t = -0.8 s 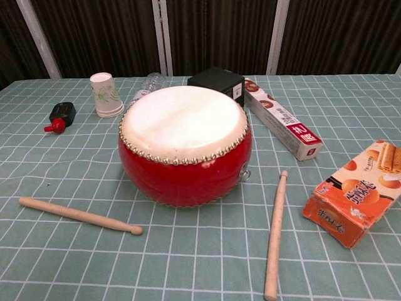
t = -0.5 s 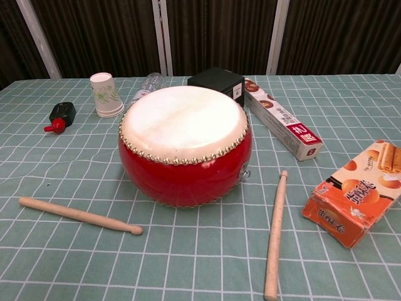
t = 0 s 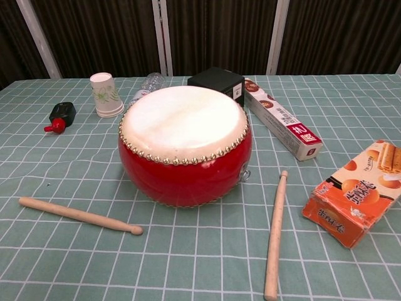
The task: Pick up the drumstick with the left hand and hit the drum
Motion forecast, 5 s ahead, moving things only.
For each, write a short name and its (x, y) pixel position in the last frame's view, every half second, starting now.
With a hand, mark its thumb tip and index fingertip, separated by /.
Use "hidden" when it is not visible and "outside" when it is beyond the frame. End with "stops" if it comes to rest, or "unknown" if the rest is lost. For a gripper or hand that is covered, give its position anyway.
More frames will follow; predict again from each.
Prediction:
wooden drumstick: (80, 215) (80, 215) (80, 215) (80, 215) (80, 215) (80, 215) (80, 214) (79, 194) (82, 136) (91, 60) (89, 55)
left robot hand: outside outside outside (16, 198)/(25, 183) (43, 211)/(50, 197) (52, 214)/(56, 203) (58, 216)/(60, 208) (56, 196)/(55, 186) (53, 142)/(50, 130) (67, 73)/(60, 59) (73, 70)/(65, 56)

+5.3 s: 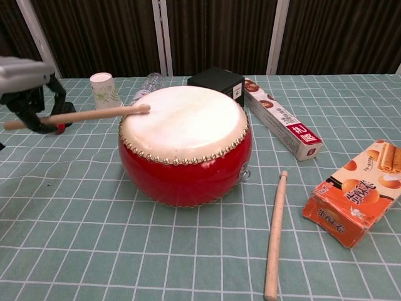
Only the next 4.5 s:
wooden drumstick: (76, 117) (71, 94) hidden (107, 101) (100, 81) (68, 71) (20, 152) (20, 195) (48, 198) (48, 198)
left robot hand: (57, 129)/(53, 118) (54, 105)/(51, 95) outside (86, 106)/(83, 96) (79, 91)/(75, 78) (42, 83)/(38, 67) (0, 156)/(2, 141) (0, 191)/(13, 173) (0, 185)/(24, 164) outside

